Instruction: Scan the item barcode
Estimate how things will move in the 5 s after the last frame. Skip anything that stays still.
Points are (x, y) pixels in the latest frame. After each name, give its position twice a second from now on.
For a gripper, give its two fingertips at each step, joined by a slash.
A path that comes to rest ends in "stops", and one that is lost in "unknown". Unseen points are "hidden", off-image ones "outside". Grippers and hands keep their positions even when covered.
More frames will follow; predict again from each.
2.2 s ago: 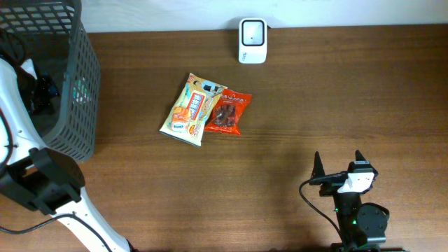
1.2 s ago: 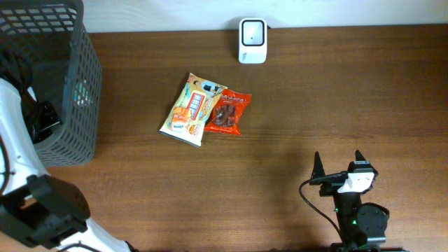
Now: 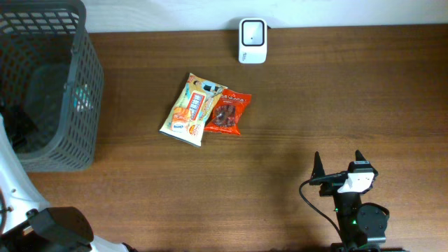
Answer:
teal tissue pack: (83, 98) (83, 106) (83, 106) (83, 106) (83, 106) (83, 108) (82, 110) (80, 110) (88, 82) (102, 36) (167, 61)
robot's left gripper: (16, 153)/(16, 153) (13, 163)/(13, 163) outside/(7, 81) (19, 100)/(45, 81) (42, 107)/(71, 91) (62, 113)/(88, 101) (71, 118)/(95, 106) (85, 113)/(85, 112) (43, 65)/(44, 64) (51, 31)/(53, 30) (183, 70)/(185, 70)

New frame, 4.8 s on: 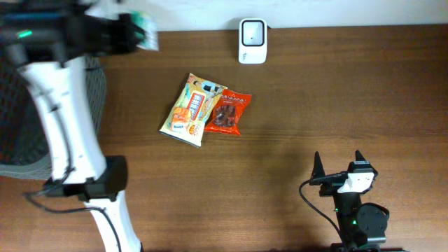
teal tissue pack: (145, 31) (201, 107) (195, 126) stops
robot's left gripper: (144, 38)/(146, 38) (197, 108)/(203, 109) (166, 97)/(199, 101) (126, 76)/(163, 77) (95, 69)/(136, 70) (86, 76)/(126, 75) (87, 73)/(127, 70) (85, 72)/(124, 68) (73, 70)/(119, 63) (91, 97)/(134, 90) (159, 115)/(194, 117)

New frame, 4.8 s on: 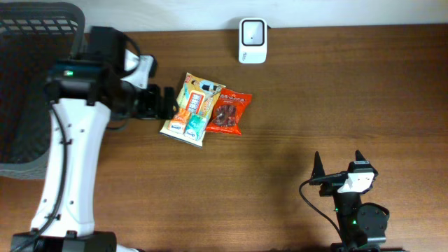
red snack packet: (228, 112) (228, 112) (228, 112) (228, 112) (228, 112) (228, 112) (232, 112) (241, 111) (250, 111) (257, 112) (259, 114)
robot's left gripper: (141, 111)/(178, 110) (162, 113)/(197, 117) (157, 109)/(192, 113) (157, 110)/(192, 114) (137, 110)/(175, 108) stops
robot's right gripper: (318, 153)/(355, 152) (305, 160)/(337, 142) (347, 173)/(379, 145) (290, 105)/(316, 91) (240, 121)/(262, 130) (226, 114)/(251, 121) (219, 119)/(244, 120) (209, 116)/(235, 111) (236, 122)/(260, 121) (232, 115)/(259, 112) (236, 125)/(264, 118)

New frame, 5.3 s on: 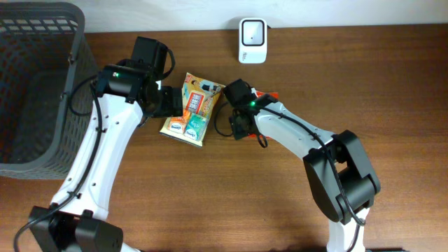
red snack packet: (261, 115) (263, 118) (265, 121) (267, 124) (265, 120) (222, 127) (238, 137) (250, 145) (250, 145) (253, 150) (262, 156)
robot's left gripper: (135, 110)/(173, 108) (135, 110)/(173, 108) (135, 110)/(173, 108) (135, 110)/(173, 108) (135, 110)/(173, 108) (135, 110)/(173, 108) (135, 110)/(173, 108) (136, 106)/(174, 104) (192, 114)/(224, 116) (228, 135)/(253, 141) (245, 160)/(264, 163)
robot's right gripper: (242, 128)/(266, 122) (255, 132)/(275, 125) (254, 120)/(261, 117) (254, 129)/(273, 123) (263, 128)/(268, 127) (219, 136)/(224, 137) (255, 123)/(283, 124) (254, 119)/(284, 117) (315, 100)/(352, 108) (320, 104)/(355, 112) (312, 118)/(346, 125)

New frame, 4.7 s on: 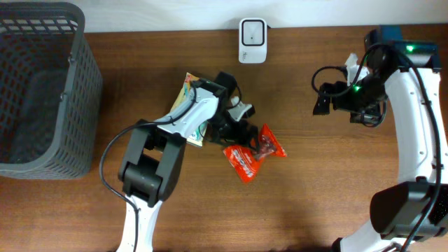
red snack packet: (255, 153) (267, 158) (261, 146) (239, 127) (209, 80) (224, 111) (227, 117) (229, 123) (232, 130) (241, 133) (252, 134)
robot's left gripper: (235, 147)/(258, 151) (250, 160)/(269, 163) (266, 164)/(267, 164) (226, 126)/(228, 126) (196, 95)/(197, 96) (222, 127)/(223, 128) (226, 113)/(258, 124) (152, 80)/(189, 78) (147, 86)/(184, 84) (157, 105)/(192, 102) (169, 111)/(203, 110)
robot's right gripper: (315, 113)/(348, 121) (309, 118)/(341, 126) (300, 132)/(330, 141) (295, 134)/(323, 143) (295, 131)/(322, 139) (295, 130)/(322, 139) (307, 130)/(333, 142) (259, 106)/(269, 109) (235, 121)/(235, 122) (251, 117)/(252, 117) (245, 123)/(245, 123)

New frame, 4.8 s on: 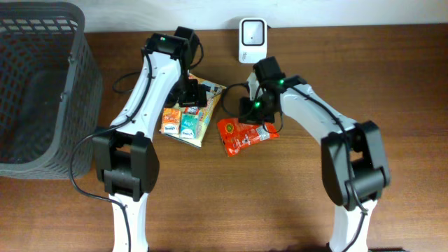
red snack packet: (247, 134) (260, 134) (270, 133) (262, 119) (254, 118) (254, 118) (254, 119) (257, 114) (249, 111) (253, 89) (256, 78)
robot's left gripper: (165, 111)/(198, 109) (173, 109)/(206, 108) (172, 113)/(205, 112) (172, 113)/(205, 112) (172, 113)/(205, 112) (210, 106)/(241, 108) (237, 122)/(257, 124) (249, 125)/(249, 125) (242, 117)/(242, 117) (246, 87)/(246, 87) (247, 85)/(247, 85)
robot's right gripper: (240, 122)/(240, 122) (269, 114)/(269, 114) (282, 138)/(284, 138) (275, 112)/(277, 113) (268, 104)/(291, 112) (285, 106)/(312, 114) (287, 106)/(314, 113) (287, 100)/(313, 106) (287, 100)/(313, 106) (287, 100)/(313, 106) (286, 96)/(313, 102)

